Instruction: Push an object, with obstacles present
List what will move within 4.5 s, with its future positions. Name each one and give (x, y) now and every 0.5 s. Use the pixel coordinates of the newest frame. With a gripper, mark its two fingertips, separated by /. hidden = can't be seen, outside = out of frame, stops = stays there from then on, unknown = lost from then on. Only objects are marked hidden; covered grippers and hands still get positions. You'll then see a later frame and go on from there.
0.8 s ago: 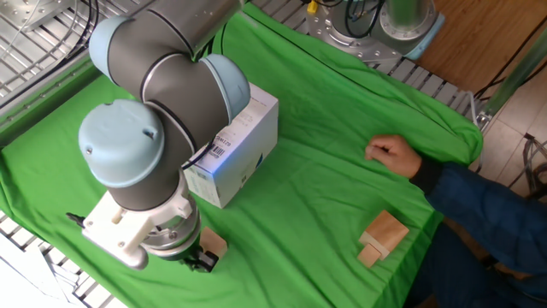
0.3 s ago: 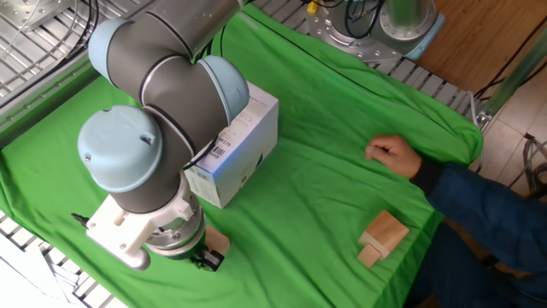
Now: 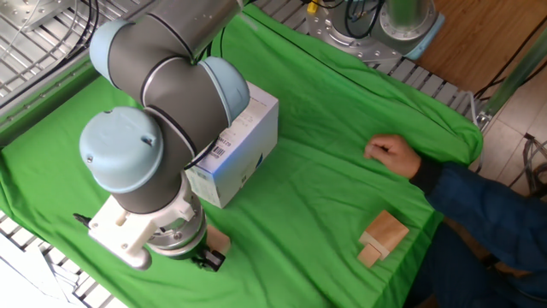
small wooden cube: (214, 244) (216, 240) (221, 234) (227, 231) (234, 226) (242, 220) (247, 214) (253, 208) stops
gripper: (204, 263)/(195, 257) (206, 260)/(198, 254) (212, 253)/(203, 247) (219, 249)/(211, 244) (227, 244)/(220, 239) (234, 239)/(227, 234) (242, 231)/(235, 226) (247, 223)/(241, 219) (243, 215)/(237, 211) (213, 204)/(213, 204)

